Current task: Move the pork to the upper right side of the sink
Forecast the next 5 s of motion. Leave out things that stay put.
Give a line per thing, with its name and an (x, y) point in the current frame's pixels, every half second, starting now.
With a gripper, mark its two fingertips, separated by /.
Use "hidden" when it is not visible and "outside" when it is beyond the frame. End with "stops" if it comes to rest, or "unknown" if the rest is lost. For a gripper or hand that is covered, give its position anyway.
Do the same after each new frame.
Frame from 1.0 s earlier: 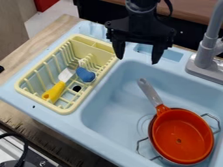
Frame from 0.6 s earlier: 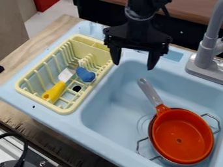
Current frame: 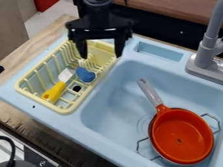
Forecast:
fork with blue handle: (83, 73) (82, 73) (82, 73) (81, 73) (81, 73) (83, 73) (80, 68) (86, 54) (117, 40) (137, 36) (146, 35)
black robot gripper: (85, 59)/(118, 58) (64, 62)/(95, 53) (67, 73)/(96, 61) (69, 84)/(97, 69) (72, 95)/(98, 77) (83, 90)/(98, 75) (83, 86)/(97, 75) (90, 72)/(104, 63) (118, 58)/(132, 48) (141, 53)/(149, 44) (151, 52)/(156, 43)

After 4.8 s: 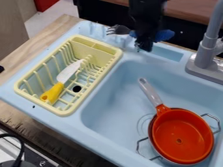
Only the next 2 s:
fork with blue handle: (144, 34) (148, 37) (145, 44) (149, 44) (149, 45)
black robot gripper: (149, 52)/(154, 42) (153, 54)/(159, 44) (151, 56)/(160, 45) (146, 60)/(161, 44) (137, 64)/(158, 47)

